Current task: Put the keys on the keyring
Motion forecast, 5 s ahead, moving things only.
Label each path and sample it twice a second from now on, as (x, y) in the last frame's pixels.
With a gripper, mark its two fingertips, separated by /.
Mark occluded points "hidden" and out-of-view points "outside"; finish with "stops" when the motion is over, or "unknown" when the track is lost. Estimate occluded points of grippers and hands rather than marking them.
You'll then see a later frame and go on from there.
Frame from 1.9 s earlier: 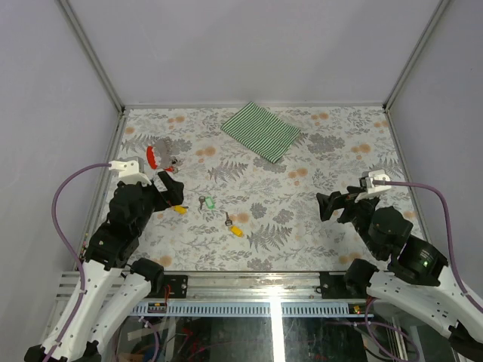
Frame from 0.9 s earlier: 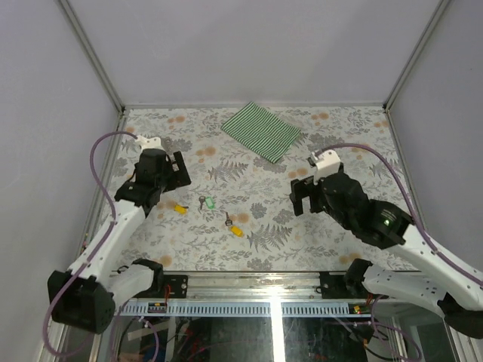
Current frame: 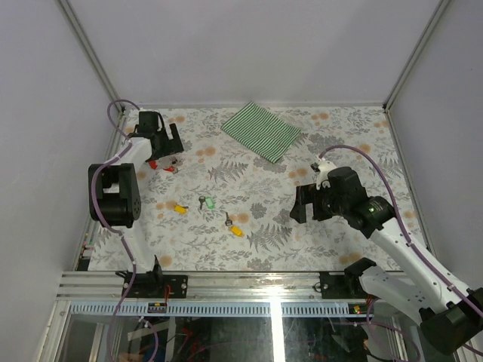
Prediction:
metal keyring holder with red handle: (161, 155) (161, 155) (161, 155) (171, 157) (193, 166) (233, 190) (261, 222) stops
robot's left gripper: (157, 156)/(179, 149) (156, 156)/(178, 149) (157, 158)/(178, 151) (165, 159)/(183, 155) (193, 166)/(207, 165) (232, 190)/(242, 193) (259, 224)/(275, 233) (251, 203)/(271, 211) (229, 208)/(248, 212) (234, 216)/(252, 219) (244, 213)/(262, 214)
robot's right gripper: (291, 215)/(314, 209) (289, 217)/(310, 210) (288, 217)/(309, 211) (288, 218)/(309, 211) (288, 218)/(309, 211) (290, 216)/(312, 210) (310, 200)/(335, 199) (303, 202)/(328, 203) (285, 223)/(303, 224) (281, 224)/(293, 225) (292, 213)/(305, 215)

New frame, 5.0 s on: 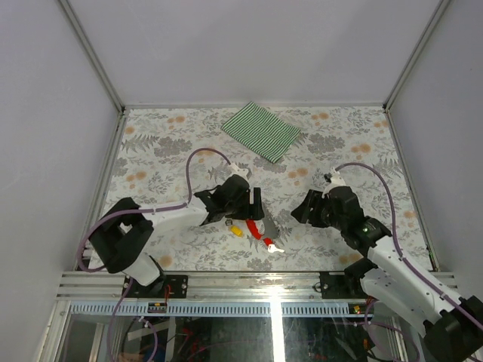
metal keyring holder with red handle: (262, 221) (263, 221) (271, 221) (283, 220) stops
robot's left gripper: (244, 213)/(263, 213) (244, 215)/(263, 215) (260, 207)/(277, 208) (275, 196)/(291, 201) (250, 202)/(268, 207) (259, 228)/(276, 234) (280, 240)/(296, 246) (285, 244)/(302, 250) (277, 244)/(295, 250) (263, 240)/(281, 247) (253, 228)/(272, 232)
robot's right gripper: (293, 213)/(305, 215) (300, 213)/(313, 216) (302, 214)/(317, 217) (304, 216)/(320, 219) (295, 225)/(311, 226) (303, 224)/(316, 226) (306, 219)/(320, 223) (306, 219)/(320, 223) (305, 219)/(320, 223) (301, 223)/(315, 226) (291, 232)/(299, 233)

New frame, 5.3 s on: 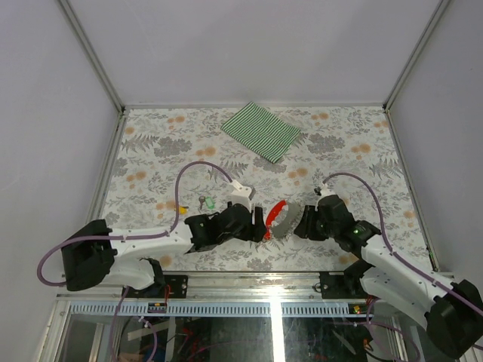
robot's left gripper: (251, 226)/(266, 229) (284, 229)/(296, 234) (282, 233)/(292, 237) (283, 235)/(290, 238) (283, 235)/(286, 237) (284, 234)/(284, 234) (280, 230)/(282, 231) (269, 229)/(277, 234) (269, 232)/(275, 236) (271, 231)/(275, 234) (275, 232)/(275, 232)
robot's right gripper: (295, 232)/(303, 232) (320, 203)/(329, 205) (321, 209)/(329, 211) (320, 211)/(328, 212) (318, 212)/(327, 213) (317, 212)/(325, 214) (314, 214)/(323, 215) (306, 217)/(316, 218) stops

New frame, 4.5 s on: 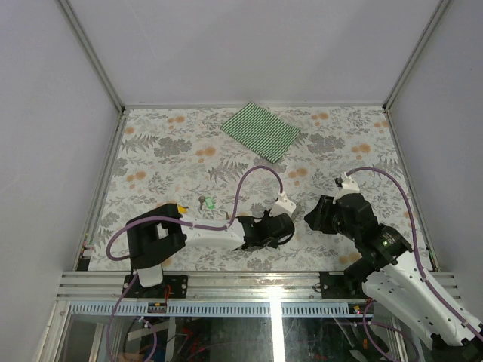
robot's left gripper: (271, 231)/(275, 234) (275, 232)/(275, 232) (277, 230)/(277, 230) (277, 230)/(277, 231) (270, 231)/(270, 231) (271, 229)/(272, 229) (265, 222)/(266, 223) (263, 213)/(271, 216) (269, 234)/(277, 233) stops
robot's right gripper: (305, 218)/(316, 219) (305, 218)/(316, 219) (305, 219)/(315, 220) (296, 227)/(306, 227) (289, 238)/(298, 237) (284, 237)/(292, 236) (292, 227)/(302, 226) (297, 226)/(307, 226) stops

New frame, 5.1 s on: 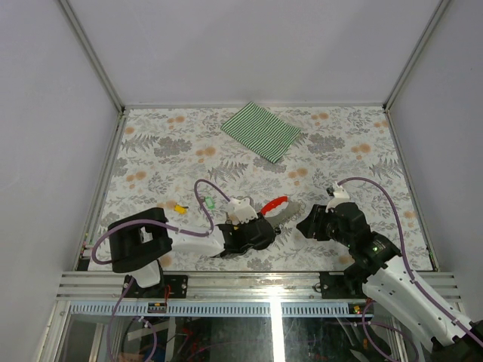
metal keyring holder with red handle: (281, 211) (281, 211) (281, 210) (279, 210) (277, 210) (273, 211) (272, 207) (271, 207) (272, 207) stops
robot's left gripper: (268, 235)/(273, 232) (268, 230)/(273, 228) (269, 229)/(270, 228) (265, 226)/(265, 226) (268, 219)/(268, 219) (270, 210)/(270, 210) (271, 199)/(271, 199) (268, 197)/(268, 197) (270, 192)/(270, 192) (275, 196)/(275, 196) (276, 195)/(276, 195)
robot's right gripper: (297, 226)/(308, 226) (298, 227)/(308, 226) (298, 228)/(309, 227) (298, 227)/(309, 227) (298, 225)/(310, 224) (302, 208)/(318, 204) (307, 202)/(321, 192) (302, 204)/(315, 189) (291, 212)/(298, 197) (288, 216)/(295, 197) (281, 219)/(288, 198)

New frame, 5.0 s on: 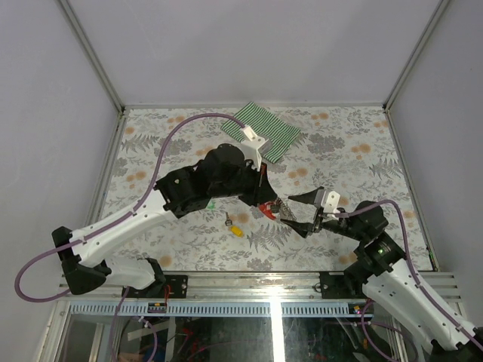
metal keyring holder with red handle: (275, 209) (275, 207) (278, 198) (287, 185) (294, 184) (294, 187) (294, 188) stops
robot's left gripper: (276, 195)/(276, 195) (277, 192)/(277, 192) (270, 188)/(271, 188) (250, 185)/(261, 191) (244, 174)/(262, 186) (258, 175)/(274, 195) (266, 173)/(279, 190) (278, 176)/(286, 189) (282, 176)/(288, 186) (284, 177)/(289, 186) (287, 176)/(290, 182)
robot's right gripper: (280, 219)/(288, 198) (277, 215)/(282, 201) (283, 202)/(283, 200) (303, 183)/(304, 182) (305, 192)/(305, 191) (302, 196)/(303, 196) (301, 198)/(302, 197) (300, 200)/(301, 199) stops

